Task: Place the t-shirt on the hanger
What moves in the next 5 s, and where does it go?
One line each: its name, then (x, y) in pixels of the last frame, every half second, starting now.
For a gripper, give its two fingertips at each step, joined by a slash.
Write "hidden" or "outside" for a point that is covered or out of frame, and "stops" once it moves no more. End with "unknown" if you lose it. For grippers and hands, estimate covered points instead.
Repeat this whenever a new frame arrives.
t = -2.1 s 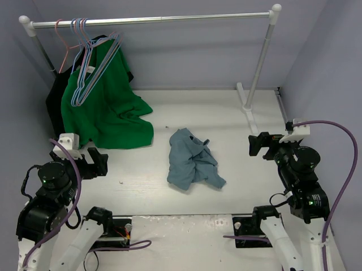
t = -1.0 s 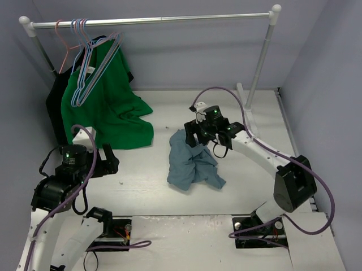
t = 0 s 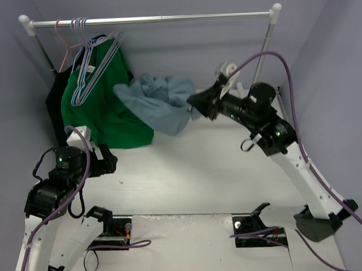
blue-grey t-shirt: (159, 102) (168, 134) (174, 145) (174, 141) (173, 129) (171, 129) (166, 145) (166, 146) (166, 146) (165, 143) (164, 139)
robot's left gripper: (98, 160)/(117, 158) (109, 164)/(127, 161) (123, 167)/(137, 163) (128, 165)/(143, 161) (127, 165)/(141, 160) (122, 152)/(138, 148) (120, 162)/(135, 158) (136, 146)/(150, 143) (146, 134)/(157, 131) (152, 132)/(152, 132) (148, 126)/(148, 126)
robot's right gripper: (186, 101)/(187, 99) (201, 157)/(210, 152) (203, 144)/(214, 143) (208, 142)/(217, 144) (213, 140)/(213, 140) (181, 87)/(182, 87) (180, 180)/(187, 172) (182, 162)/(191, 156) (164, 182)/(172, 174) (151, 188)/(161, 178) (162, 177)/(163, 177)

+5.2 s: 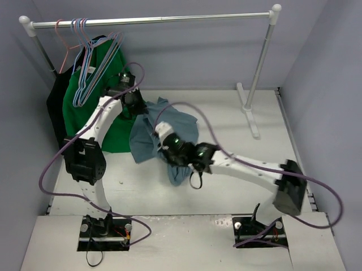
blue-grey t-shirt: (164, 137) (167, 99) (168, 94) (184, 110) (185, 141) (183, 152) stops
robot's left gripper: (147, 112)/(147, 112) (123, 40)/(123, 40) (125, 33)/(125, 33) (148, 72)/(148, 72) (150, 163)/(151, 163) (139, 129)/(150, 127) (89, 82)/(98, 81) (79, 77)/(87, 76) (84, 73)/(88, 73) (87, 74)/(91, 74) (89, 73)/(90, 73)
robot's right gripper: (167, 156)/(168, 155) (216, 62)/(217, 62) (217, 44)/(218, 43) (214, 70)/(215, 70) (203, 156)/(206, 154) (201, 155)/(211, 152) (191, 147)/(200, 141) (188, 150)/(197, 144) stops

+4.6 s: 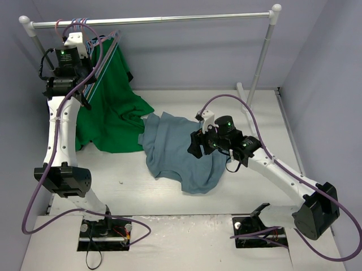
blue-grey t-shirt: (183, 152) (183, 152) (183, 152) (183, 152) (183, 152) (183, 151) (183, 141) (183, 132) (183, 125) stops
light blue wire hanger: (98, 64) (96, 62) (94, 59) (99, 55) (123, 73) (138, 100) (147, 118) (156, 136) (165, 151) (167, 151) (169, 150)
robot's left gripper: (88, 74)/(91, 74) (90, 73)/(90, 73) (88, 68)/(88, 67) (87, 63)/(88, 63) (107, 75)/(107, 76) (130, 109)/(130, 109) (137, 142)/(137, 142) (140, 147)/(140, 148) (150, 154)/(151, 155) stops
robot's right gripper: (188, 151)/(196, 144) (188, 151)/(196, 144) (187, 151)/(196, 144) (188, 151)/(196, 144) (188, 150)/(197, 144) (194, 151)/(204, 148) (205, 145)/(205, 145) (204, 114)/(211, 112) (214, 146)/(219, 145) (214, 149)/(220, 148) (217, 150)/(217, 150)

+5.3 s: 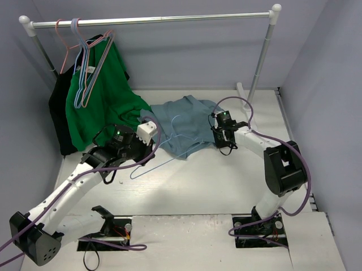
light blue wire hanger: (170, 150) (173, 149) (176, 148) (177, 147) (179, 146) (183, 144) (188, 141) (192, 138) (193, 136) (192, 136) (189, 136)
robot's left gripper: (154, 155)/(154, 155) (158, 152)/(159, 152) (163, 151)/(163, 151) (161, 153)/(161, 153) (162, 155)/(163, 156) (170, 152)/(170, 152) (175, 148)/(175, 148) (181, 148)/(182, 149) (182, 143)/(182, 143) (182, 145)/(182, 145) (179, 147)/(179, 147)
robot's right gripper: (217, 146)/(218, 146) (218, 144)/(218, 144) (218, 141)/(218, 141) (218, 141)/(218, 141) (217, 139)/(217, 139) (215, 132)/(215, 132) (213, 125)/(213, 125) (213, 119)/(213, 119) (208, 115)/(208, 115) stops

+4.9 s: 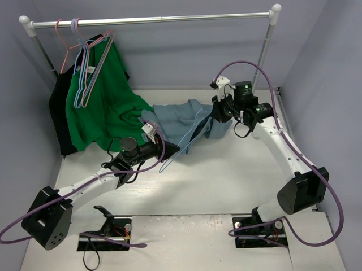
blue-grey t-shirt: (182, 124) (183, 124) (183, 123) (183, 125) (183, 128) (183, 129) (183, 129) (183, 129) (184, 128) (185, 127) (190, 127)
light blue wire hanger: (189, 137) (190, 132) (193, 127) (192, 127) (192, 132) (193, 135) (195, 134) (196, 133) (197, 131) (197, 129) (201, 122)
robot's left gripper: (179, 147)/(179, 147) (181, 141)/(181, 141) (185, 135)/(186, 135) (185, 135)/(185, 135) (185, 141)/(185, 142) (186, 143)/(186, 143) (187, 141)/(187, 141) (189, 140)/(189, 140) (191, 140)/(191, 140) (189, 136)/(189, 136) (176, 123)/(183, 125)
robot's right gripper: (210, 115)/(210, 115) (207, 116)/(207, 116) (205, 112)/(205, 112) (203, 117)/(203, 116) (201, 119)/(206, 115) (210, 131)/(219, 126) (212, 131)/(219, 124) (206, 127)/(212, 119) (203, 124)/(207, 117) (207, 120)/(207, 119) (214, 113)/(214, 113)

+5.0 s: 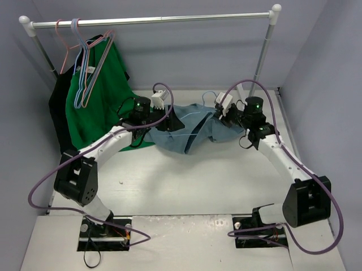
blue-grey t-shirt: (190, 126) (192, 128) (192, 128) (192, 128) (192, 128) (192, 128) (195, 126) (194, 123) (191, 120) (188, 115) (192, 133)
light blue wire hanger: (201, 122) (201, 120) (202, 121) (203, 117) (204, 116) (204, 116) (204, 117) (203, 115) (195, 108) (191, 99) (193, 121)
robot's left gripper: (177, 125)/(184, 126) (167, 109)/(179, 111) (161, 106)/(174, 109) (171, 132)/(186, 135) (179, 140)/(192, 143) (181, 139)/(189, 141) (165, 129)/(167, 129) (155, 101)/(155, 101) (156, 96)/(156, 96) (158, 90)/(158, 90) (164, 105)/(164, 105)
robot's right gripper: (213, 113)/(214, 112) (217, 115)/(217, 114) (217, 118)/(218, 118) (221, 116)/(221, 115) (221, 116)/(222, 116) (222, 117)/(222, 117) (223, 119)/(224, 119) (224, 115)/(225, 115) (215, 107)/(216, 106) (205, 91)/(206, 90) (206, 121)/(206, 120)

